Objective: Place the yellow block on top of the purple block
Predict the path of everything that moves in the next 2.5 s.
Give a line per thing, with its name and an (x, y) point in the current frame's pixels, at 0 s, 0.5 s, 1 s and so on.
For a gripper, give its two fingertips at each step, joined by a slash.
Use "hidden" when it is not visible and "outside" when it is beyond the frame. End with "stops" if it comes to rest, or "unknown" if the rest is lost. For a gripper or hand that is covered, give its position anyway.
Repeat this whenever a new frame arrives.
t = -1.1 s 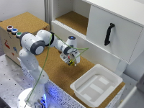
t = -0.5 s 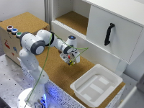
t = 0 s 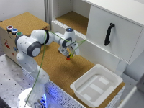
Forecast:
yellow block: (71, 55) (66, 51) (61, 46) (61, 47) stops
gripper: (74, 53)/(72, 52) (66, 47)/(64, 45) (62, 44)/(60, 43) (62, 45)/(60, 44) (63, 46)/(61, 45) (65, 46)/(61, 43)

